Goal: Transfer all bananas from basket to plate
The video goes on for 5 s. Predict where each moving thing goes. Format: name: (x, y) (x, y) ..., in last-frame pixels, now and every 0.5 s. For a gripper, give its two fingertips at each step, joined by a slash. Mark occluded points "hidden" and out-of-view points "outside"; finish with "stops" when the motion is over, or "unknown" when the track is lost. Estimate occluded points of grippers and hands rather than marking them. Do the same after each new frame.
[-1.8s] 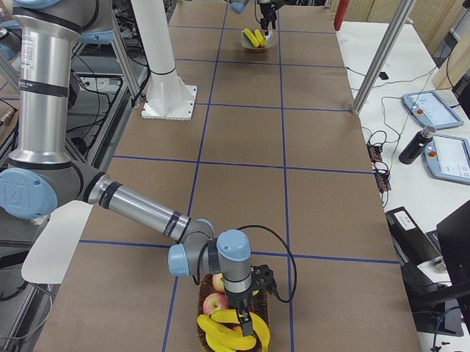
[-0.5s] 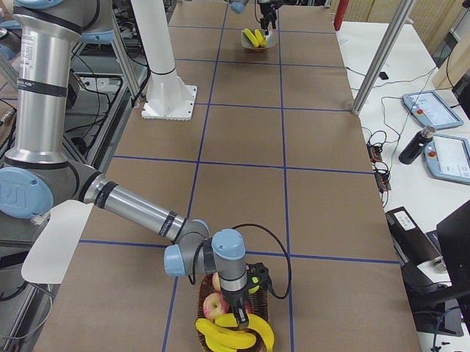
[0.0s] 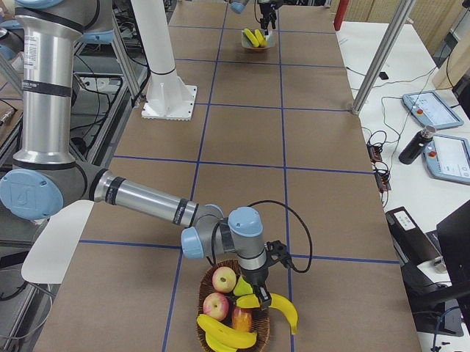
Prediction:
curved yellow banana: (273, 304) (295, 262) (307, 214) (300, 157) (292, 99) (289, 77) (287, 60) (282, 55) (278, 51) stops
robot's left gripper: (273, 30)/(267, 35) (273, 30)/(267, 35) (274, 30)/(269, 36) (279, 31)/(278, 35) (285, 33)/(290, 33) (286, 41)/(292, 40) (285, 44)/(292, 41) (280, 48)/(287, 46) (279, 50)/(286, 47) (279, 51)/(285, 49) (280, 52)/(283, 51)
robot's right gripper: (257, 296)/(263, 308) (286, 251)/(293, 263) (302, 186)/(308, 197) (295, 126)/(299, 135) (283, 89)/(286, 97) (280, 69)/(284, 76) (276, 57)/(280, 62) (270, 52)/(274, 57) (267, 50)/(271, 55) stops

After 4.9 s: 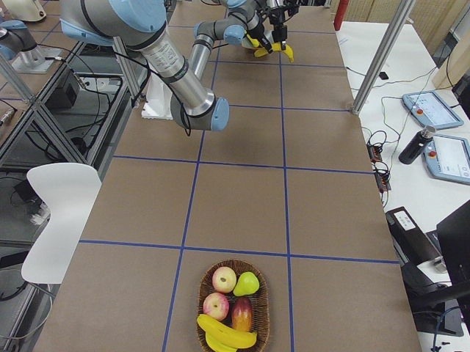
curved yellow banana: (276, 48) (277, 50) (271, 41) (265, 30) (263, 22) (264, 20) (262, 22) (261, 27) (261, 34) stops
robot's left gripper: (280, 52)/(283, 51) (280, 52)/(283, 51) (278, 48)/(280, 48) (273, 32)/(273, 32) (267, 22)/(266, 23) (268, 18)/(265, 21) (267, 18)/(264, 22) (263, 24)/(259, 27) (263, 22)/(257, 28) stops
robot's right gripper: (266, 47)/(270, 52) (262, 42)/(270, 51) (271, 49)/(279, 60) (284, 71)/(293, 83) (288, 88)/(299, 98) (288, 90)/(299, 101) (288, 90)/(300, 101) (288, 91)/(300, 101) (288, 91)/(300, 101) (290, 91)/(301, 103) (296, 109)/(309, 122)

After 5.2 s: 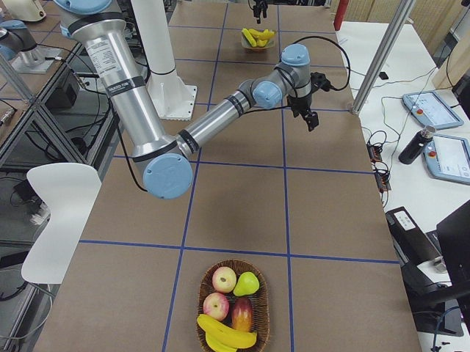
long yellow banana: (225, 334) (225, 334) (225, 334) (225, 334) (225, 334) (225, 335) (226, 336) (227, 336) (241, 327) (265, 311) (286, 273)
robot's right gripper: (296, 126)/(311, 139) (288, 177)/(306, 193) (275, 242)/(294, 266) (247, 290)/(258, 320) (225, 307)/(229, 339) (221, 316)/(220, 347) (222, 326)/(218, 350) (223, 324)/(218, 350) (228, 327)/(226, 343) (252, 312)/(252, 329) (284, 268)/(285, 283)

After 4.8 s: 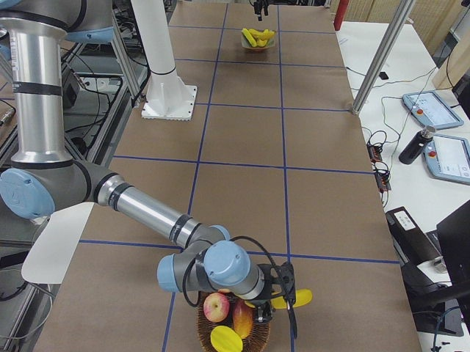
long yellow banana: (279, 301) (296, 229) (298, 172) (291, 125) (284, 78) (281, 64) (278, 53) (275, 44) (274, 40) stops
robot's left gripper: (266, 16)/(260, 22) (266, 17)/(261, 22) (268, 17)/(263, 22) (270, 18)/(266, 23) (277, 22)/(275, 25) (282, 35)/(284, 35) (284, 35)/(287, 34) (283, 36)/(286, 35) (282, 36)/(285, 35) (282, 38)/(285, 37) (282, 41)/(283, 40)
robot's right gripper: (273, 291)/(273, 307) (294, 224)/(295, 237) (299, 160)/(300, 170) (289, 107)/(289, 116) (278, 74)/(278, 83) (275, 59)/(276, 68) (271, 50)/(272, 58) (268, 43)/(269, 52) (268, 38)/(269, 46) stops

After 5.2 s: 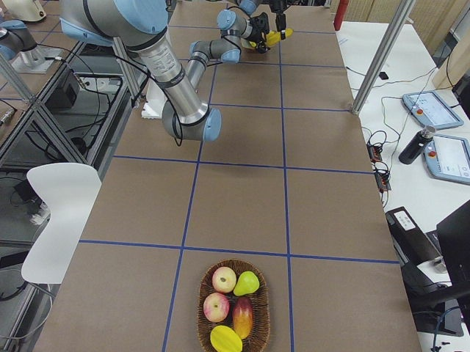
long yellow banana: (275, 38) (268, 34) (262, 30) (258, 30) (255, 33) (256, 34) stops
robot's left gripper: (282, 41)/(283, 40) (280, 37)/(281, 37) (271, 32)/(271, 33) (260, 31)/(260, 33) (258, 32)/(258, 35) (260, 34)/(260, 37) (262, 34)/(263, 37) (265, 29)/(265, 34) (271, 17)/(270, 23) outside/(270, 3) outside
robot's right gripper: (267, 32)/(269, 48) (269, 39)/(271, 56) (278, 61)/(280, 76) (281, 70)/(284, 86) (282, 72)/(284, 87) (282, 73)/(284, 88) (281, 73)/(284, 89) (282, 73)/(284, 88) (287, 79)/(290, 95) (295, 98)/(301, 114) (295, 121)/(303, 138)

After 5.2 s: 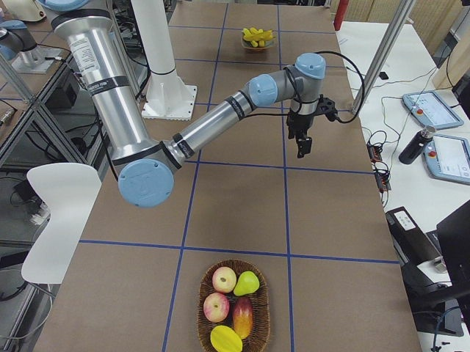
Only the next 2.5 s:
robot's right gripper: (292, 137)/(300, 154) (274, 175)/(283, 196) (253, 202)/(259, 226) (244, 216)/(246, 241) (237, 222)/(239, 248) (235, 222)/(237, 247)

